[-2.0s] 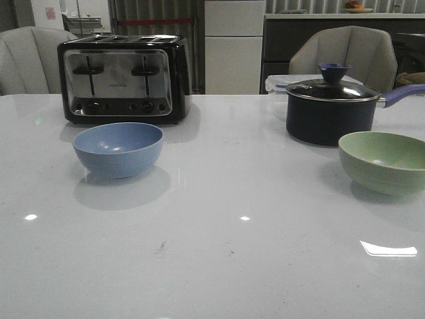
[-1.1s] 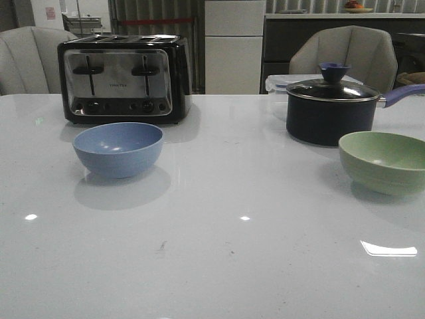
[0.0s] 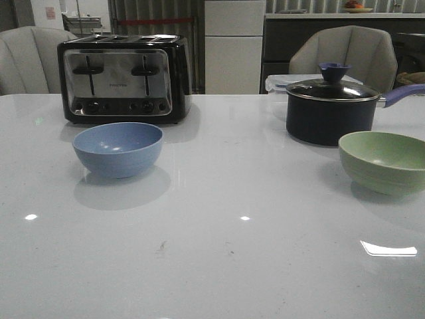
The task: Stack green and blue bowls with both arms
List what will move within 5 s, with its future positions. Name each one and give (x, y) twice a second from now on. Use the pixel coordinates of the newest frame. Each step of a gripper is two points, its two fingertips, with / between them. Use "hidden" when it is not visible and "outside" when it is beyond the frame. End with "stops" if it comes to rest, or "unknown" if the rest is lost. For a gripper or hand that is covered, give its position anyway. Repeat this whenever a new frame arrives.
green bowl: (387, 163) (387, 163) (387, 163) (387, 163) (387, 162) (362, 138) (272, 159) (215, 197) stops
robot's right gripper: outside outside outside outside outside outside (290, 132)/(302, 130) (246, 181)/(258, 178) (231, 126)/(258, 121) (293, 43)/(326, 36) outside

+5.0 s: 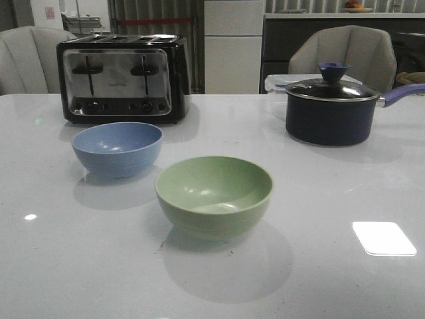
blue bowl: (118, 150) (118, 150) (118, 150) (118, 150) (116, 147) (126, 71) (176, 106) (213, 161) (219, 183) stops
robot's left gripper: outside outside (21, 111)/(58, 113) (72, 147)/(101, 149) (86, 147)/(93, 148) (80, 55)/(88, 55) (152, 82)/(159, 83) (177, 152)/(185, 153) (176, 168)/(199, 173) (144, 50)/(172, 52) outside/(5, 26)

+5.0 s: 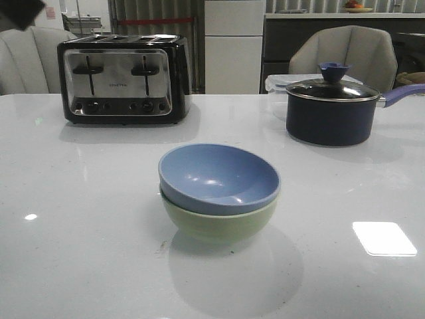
robot's left gripper: outside/(3, 26) outside outside outside outside outside outside outside outside stops

